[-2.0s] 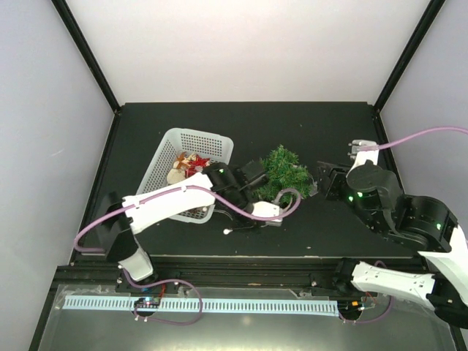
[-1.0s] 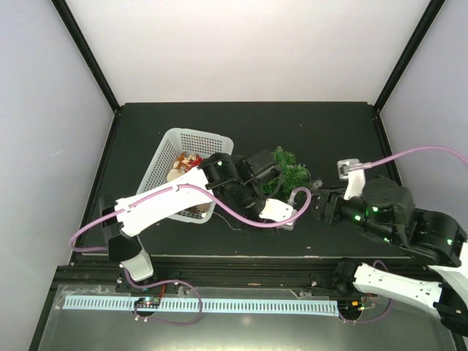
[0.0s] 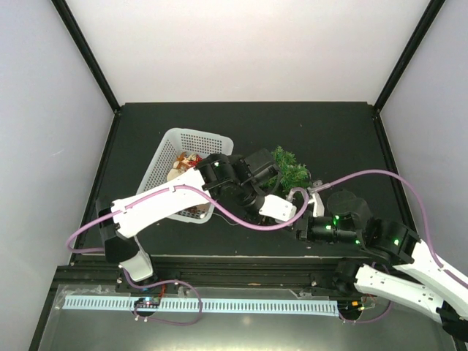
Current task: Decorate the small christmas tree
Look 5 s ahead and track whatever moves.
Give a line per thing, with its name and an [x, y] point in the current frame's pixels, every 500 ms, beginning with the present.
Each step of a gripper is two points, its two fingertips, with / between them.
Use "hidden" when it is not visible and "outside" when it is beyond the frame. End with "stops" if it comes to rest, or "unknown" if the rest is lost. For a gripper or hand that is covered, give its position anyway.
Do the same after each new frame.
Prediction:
string of white ball lights: [238, 221] [237, 220] [237, 221] [236, 220] [236, 220] hidden hidden hidden [250, 214] [246, 213] [246, 212]
robot's left gripper: [275, 225]/[275, 225] [275, 224]/[275, 224] [273, 225]/[273, 225] [272, 224]/[272, 224] [270, 225]/[270, 225] [269, 226]/[269, 226] [269, 226]/[269, 226] [268, 217]/[262, 236] [248, 210]/[242, 239] [228, 198]/[228, 224] [234, 203]/[234, 227]
robot's right gripper: [274, 225]/[280, 228] [273, 225]/[281, 229] [276, 222]/[282, 227] [277, 213]/[283, 219] [273, 214]/[277, 218] [269, 214]/[273, 217] [270, 217]/[270, 217] [279, 210]/[279, 210] [284, 204]/[284, 204] [282, 196]/[282, 196] [283, 192]/[283, 192]

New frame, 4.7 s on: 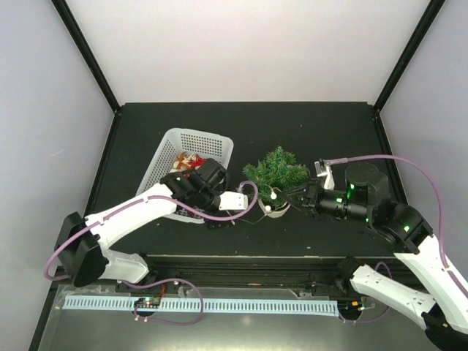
string of white ball lights: [246, 214] [246, 211] [244, 209] [241, 213] [240, 218] [243, 211] [249, 198] [255, 190] [263, 181] [269, 172] [271, 166]
robot's left gripper: [232, 200]/[232, 226] [231, 205]/[230, 227] [227, 209]/[227, 209] [222, 196]/[222, 196] [215, 202]/[215, 202] [216, 195]/[216, 195] [230, 170]/[230, 170] [252, 155]/[252, 155] [270, 136]/[270, 136] [279, 108]/[279, 108] [290, 97]/[290, 97]
robot's right gripper: [282, 194]/[282, 194] [284, 189]/[284, 189] [283, 188]/[283, 188] [287, 190]/[287, 190] [286, 207]/[286, 207] [288, 226]/[288, 226] [299, 223]/[299, 223] [301, 227]/[302, 228] [301, 221]/[303, 223] [308, 220]/[309, 224] [312, 214]/[314, 220]

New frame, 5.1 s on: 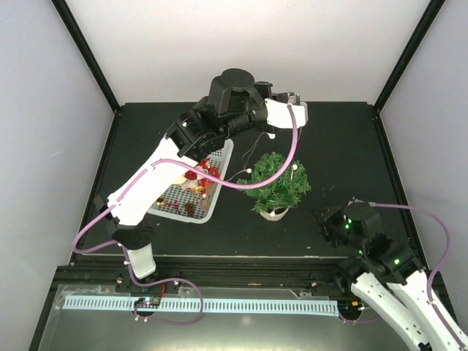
string of white ball lights: [271, 165] [279, 165] [291, 164] [298, 159] [285, 149] [270, 147] [260, 156] [256, 168] [255, 173] stops
robot's left gripper: [292, 96]/[292, 96] [309, 97]/[309, 97] [331, 109]/[331, 109] [337, 94]/[337, 94] [300, 67]/[300, 67] [255, 72]/[255, 72] [231, 122]/[231, 123] [213, 160]/[213, 161] [203, 162]/[205, 169] [211, 158]/[211, 164] [211, 166]/[209, 174]
robot's right gripper: [313, 210]/[315, 216] [312, 200]/[317, 208] [314, 201]/[319, 210] [316, 202]/[320, 211] [315, 203]/[320, 211] [313, 194]/[319, 200] [309, 186]/[316, 191] [308, 182]/[316, 186] [306, 183]/[315, 187] [311, 181]/[320, 186] [313, 185]/[321, 192]

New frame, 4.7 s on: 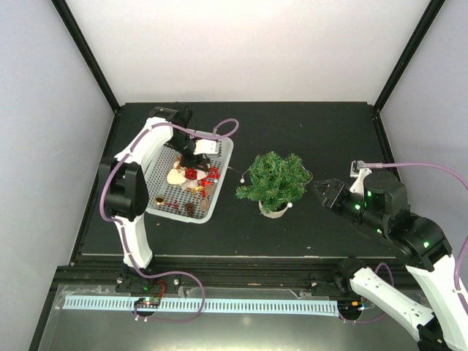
string of white ball lights: [254, 176] [254, 176] [254, 176] [254, 174] [253, 164] [246, 162] [241, 162] [239, 161] [234, 162] [231, 162] [230, 169]
robot's left gripper: [210, 164]/[209, 171] [212, 166]/[211, 174] [218, 171]/[216, 179] [220, 174]/[220, 175] [211, 152]/[211, 152] [198, 121]/[198, 121] [185, 105]/[185, 105] [180, 94]/[180, 94] [168, 86]/[168, 86] [155, 84]/[155, 84] [155, 111]/[155, 111]
robot's right gripper: [313, 184]/[322, 190] [314, 187]/[322, 193] [315, 190]/[323, 197] [314, 192]/[323, 198] [311, 191]/[320, 198] [312, 193]/[320, 198] [312, 197]/[320, 202] [310, 198]/[318, 202] [309, 200]/[317, 205] [308, 202]/[316, 206] [309, 205]/[318, 209]

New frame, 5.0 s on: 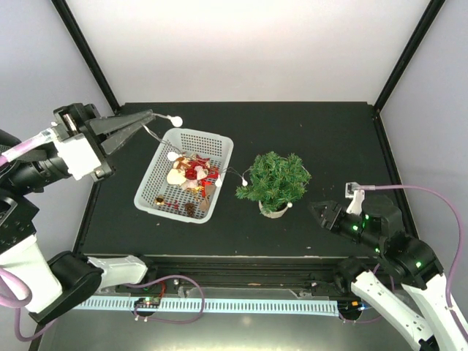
string of white ball lights: [230, 169] [242, 183] [267, 197] [284, 203] [299, 194] [298, 180] [289, 167] [283, 165] [280, 167] [276, 172] [273, 176]
robot's left gripper: [155, 111]/[155, 111] [193, 143]/[193, 143] [267, 177]/[267, 177] [328, 183]/[328, 183] [362, 152]/[362, 152] [338, 99]/[338, 99] [306, 70]/[306, 70] [272, 70]/[272, 70] [254, 91]/[254, 91] [240, 123]/[240, 123] [234, 151]/[234, 151]
robot's right gripper: [309, 205]/[318, 209] [312, 207]/[320, 212] [318, 209]/[326, 214] [325, 214]/[333, 219] [326, 217]/[334, 222] [325, 220]/[333, 226] [325, 220]/[333, 226] [324, 220]/[332, 225] [323, 219]/[331, 225] stops

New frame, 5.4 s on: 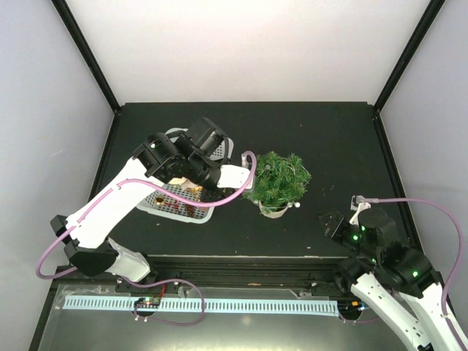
string of white ball lights: [273, 181] [275, 185] [272, 186] [272, 185] [272, 185] [272, 185] [271, 186] [273, 186] [278, 185] [281, 184] [283, 183]
robot's left gripper: [242, 195]/[242, 196] [246, 207]/[245, 213] [229, 205]/[231, 214] [239, 204]/[242, 213] [240, 200]/[244, 206] [243, 201]/[244, 201] [238, 210]/[238, 210] [249, 201]/[249, 201] [271, 198]/[271, 198] [281, 185]/[281, 185] [281, 177]/[281, 177]
robot's right gripper: [317, 215]/[326, 220] [319, 216]/[328, 222] [322, 219]/[331, 224] [327, 218]/[336, 225] [331, 222]/[340, 228] [329, 221]/[339, 228] [328, 220]/[337, 226] [325, 218]/[334, 225] [328, 222]/[337, 228] [330, 225]/[338, 232] [330, 226]/[338, 233]

